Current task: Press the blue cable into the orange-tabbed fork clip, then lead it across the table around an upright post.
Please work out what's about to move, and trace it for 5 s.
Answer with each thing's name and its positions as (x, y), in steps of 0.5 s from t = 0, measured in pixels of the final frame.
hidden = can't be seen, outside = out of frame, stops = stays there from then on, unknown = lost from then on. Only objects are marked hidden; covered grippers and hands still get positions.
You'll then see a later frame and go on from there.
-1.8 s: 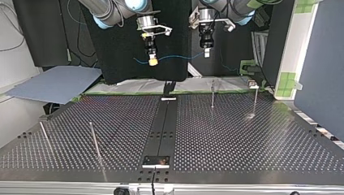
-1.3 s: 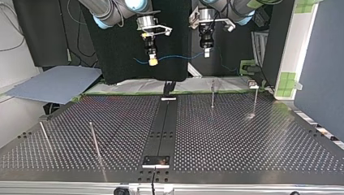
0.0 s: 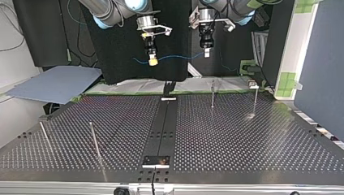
blue cable: (190, 58) (190, 58) (190, 58) (191, 57) (192, 54) (195, 54) (199, 54) (195, 62) (197, 64) (200, 66) (203, 66)
robot's left gripper: (207, 56) (207, 56) (207, 56) (209, 52) (210, 51) (210, 51) (210, 51) (215, 58) (214, 61) (218, 58) (220, 62)
robot's right gripper: (154, 62) (154, 62) (154, 62) (154, 62) (154, 62) (164, 59) (168, 57) (155, 64) (160, 71) (169, 72) (169, 71)

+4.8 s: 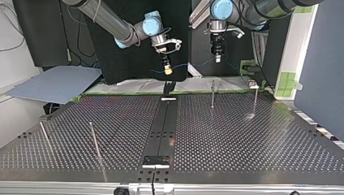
blue cable: (203, 66) (203, 68) (203, 73) (204, 77) (205, 81) (205, 81) (205, 82) (205, 82) (205, 84) (203, 87) (202, 89)
robot's left gripper: (218, 61) (223, 65) (221, 74) (223, 79) (225, 82) (226, 84) (228, 86) (225, 86) (226, 90) (227, 93) (228, 97)
robot's right gripper: (169, 71) (168, 71) (168, 78) (169, 81) (170, 85) (170, 85) (170, 85) (170, 86) (169, 88) (165, 93) (163, 97)

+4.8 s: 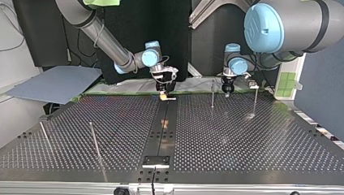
robot's left gripper: (228, 97) (228, 97) (228, 95) (225, 88) (225, 83) (223, 78) (219, 69) (216, 71) (213, 73) (213, 72) (217, 69)
robot's right gripper: (164, 95) (160, 99) (159, 98) (159, 97) (159, 96) stops

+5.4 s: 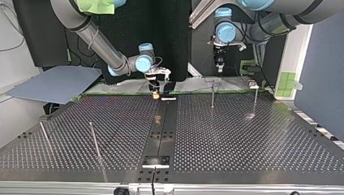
blue cable: (200, 86) (199, 87) (197, 88) (197, 89) (197, 91) (196, 92) (197, 92) (197, 92) (196, 92) (195, 93) (192, 96)
robot's left gripper: (220, 69) (211, 74) (205, 81) (202, 86) (202, 91) (201, 96) (204, 95) (204, 95) (203, 95) (198, 96) (194, 99)
robot's right gripper: (157, 95) (156, 94) (156, 94) (157, 94) (157, 94) (157, 94) (157, 95) (157, 95) (157, 95) (156, 98) (155, 103)

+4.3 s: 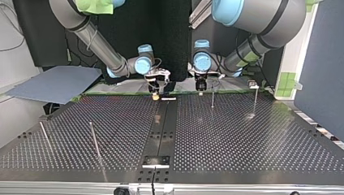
blue cable: (196, 92) (193, 95) (191, 99) (188, 107) (182, 116) (174, 124) (166, 130) (159, 133) (153, 135) (145, 137) (138, 137)
robot's left gripper: (201, 95) (195, 98) (195, 102) (193, 112) (190, 121) (187, 128) (177, 138) (165, 143) (151, 149) (143, 150) (133, 144)
robot's right gripper: (156, 96) (156, 101) (152, 106) (146, 116) (137, 129) (120, 138) (109, 140) (95, 141) (83, 142) (69, 143) (61, 144)

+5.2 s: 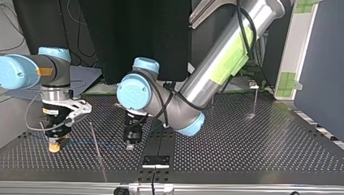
blue cable: (136, 137) (129, 138) (131, 134) (135, 129) (140, 126) (142, 124) (144, 122) (145, 121) (145, 119) (144, 117) (143, 115)
robot's left gripper: (130, 149) (121, 153) (126, 146) (127, 139) (131, 135) stops
robot's right gripper: (58, 144) (46, 144) (47, 139) (58, 130) (75, 118) (82, 113) (89, 105) (95, 99) (97, 93) (98, 87) (98, 81)

